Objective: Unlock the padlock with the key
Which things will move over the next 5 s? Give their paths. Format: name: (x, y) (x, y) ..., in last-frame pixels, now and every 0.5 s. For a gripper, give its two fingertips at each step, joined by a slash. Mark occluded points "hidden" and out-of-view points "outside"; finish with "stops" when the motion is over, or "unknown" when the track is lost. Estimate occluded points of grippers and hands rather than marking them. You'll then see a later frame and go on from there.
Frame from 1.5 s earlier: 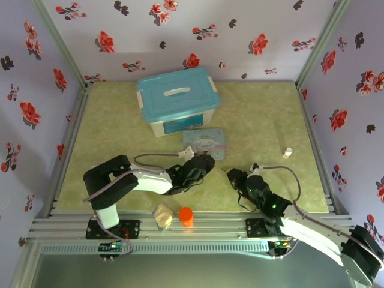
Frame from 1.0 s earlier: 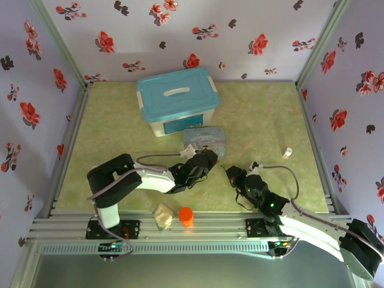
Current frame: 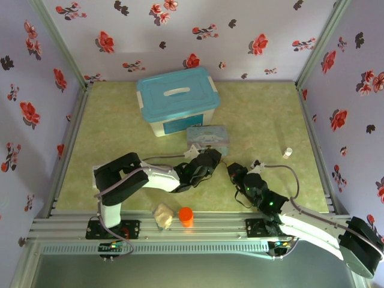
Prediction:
brass padlock: (214, 155) (216, 155) (217, 155) (218, 155) (219, 153) (221, 151) (221, 152) (218, 155) (211, 166) (208, 167) (206, 167)
small key: (226, 164) (226, 164) (226, 163) (227, 162) (227, 161) (229, 159) (230, 158) hidden hidden hidden hidden
robot's left gripper: (219, 154)/(220, 153) (221, 153)/(222, 151) (222, 154)/(222, 152) (222, 154)/(223, 152) (221, 153)/(222, 151) (226, 151)/(227, 149) (223, 148)/(224, 147) (223, 154)/(223, 153) (214, 164)/(215, 163) (210, 163)/(212, 162) (210, 163)/(211, 162)
robot's right gripper: (229, 164)/(229, 164) (230, 163)/(230, 163) (231, 163)/(231, 163) (231, 163)/(231, 163) (230, 161)/(230, 161) (232, 157)/(232, 157) (228, 155)/(228, 155) (225, 159)/(231, 166) (214, 170)/(224, 166) (211, 177)/(217, 170) (209, 172)/(213, 168)

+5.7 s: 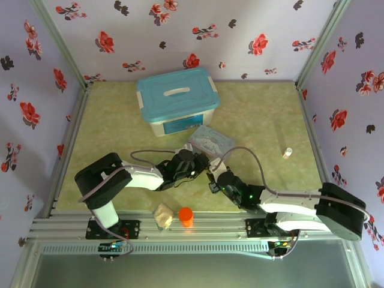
small blue cartoon tin box: (211, 145) (210, 146) (209, 147) (203, 145) (200, 145) (198, 146) stops
brass padlock: (206, 166) (206, 167) (205, 168) (201, 168) (199, 168) (198, 168) (197, 168) hidden hidden hidden hidden
robot's left gripper: (209, 162)/(210, 161) (209, 165)/(210, 164) (205, 169)/(207, 168) (201, 171)/(203, 171) (194, 171)/(198, 171) (189, 174)/(193, 174) (184, 175)/(188, 176) (182, 177)/(188, 178) (194, 178)/(201, 179) (185, 165)/(194, 165) (172, 169)/(181, 167)
robot's right gripper: (210, 169)/(210, 169) (209, 173)/(213, 170) (210, 171)/(218, 168) (216, 167)/(226, 165) (216, 163)/(225, 162) (216, 163)/(224, 162) (216, 163)/(224, 162) (215, 162)/(223, 162) (221, 164)/(230, 164) (219, 165)/(230, 166) (188, 172)/(201, 171)

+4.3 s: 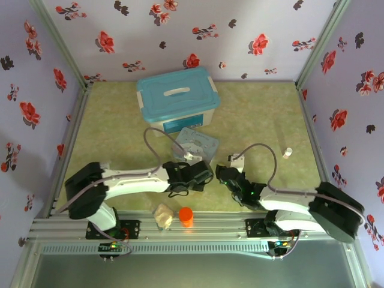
small blue cartoon tin box: (195, 147) (195, 147) (195, 147) (196, 148) (196, 148) (203, 150) (207, 149) (210, 147) (212, 145) (214, 144) (217, 147)
brass padlock: hidden hidden hidden hidden (193, 172) (209, 173) (212, 172) (215, 169) (219, 164) (223, 160) (229, 163)
robot's left gripper: (193, 178)/(201, 179) (174, 165)/(183, 164) (167, 169)/(176, 167) (166, 168)/(174, 167) (166, 169)/(174, 167) (174, 156)/(186, 156) (181, 150)/(192, 152) (185, 151)/(195, 152) (189, 150)/(197, 150) stops
robot's right gripper: (221, 164)/(230, 164) (204, 173)/(215, 173) (182, 174)/(194, 173) (184, 176)/(190, 176) (193, 178)/(194, 179) (206, 180)/(207, 181) (212, 178)/(213, 178) (213, 173)/(213, 173) (215, 167)/(216, 168) (222, 161)/(222, 162) (226, 165)/(227, 165)

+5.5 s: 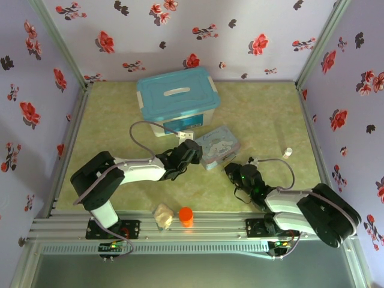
small blue cartoon tin box: (218, 147) (219, 146) (221, 146) (223, 146) (226, 149) (226, 147) (225, 146) (216, 142) (205, 137) (201, 138) (200, 140)
brass padlock: (229, 163) (232, 161) (235, 160) (237, 161) (238, 162) (238, 162) (241, 158) (240, 158) (236, 162) (237, 166) (241, 168)
robot's left gripper: (190, 148)/(198, 148) (192, 147)/(199, 148) (191, 147)/(199, 148) (202, 142)/(213, 151) (215, 147)/(224, 159) (219, 151)/(228, 165) (220, 154)/(227, 164) (211, 149)/(219, 158) (201, 144)/(210, 153) (191, 142)/(202, 153) (187, 139)/(199, 150)
robot's right gripper: (227, 165)/(228, 166) (230, 161)/(231, 162) (232, 162)/(233, 163) (235, 163)/(236, 164) (235, 165)/(235, 166) (235, 164)/(235, 165) (239, 161)/(240, 162) (236, 158)/(236, 159) (232, 165)/(233, 166) (237, 170)/(241, 172) (240, 170)/(248, 172)

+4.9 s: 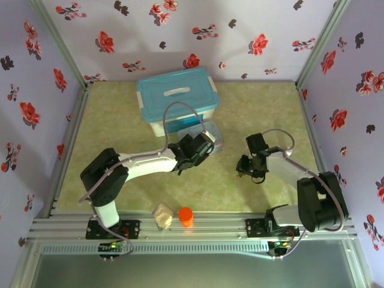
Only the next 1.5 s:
robot's left gripper: (190, 140)/(201, 151) (172, 134)/(188, 143) (109, 142)/(133, 141) (95, 147)/(117, 142)
robot's right gripper: (240, 169)/(247, 172) (241, 167)/(252, 169) (253, 142)/(272, 144) (263, 139)/(282, 143)

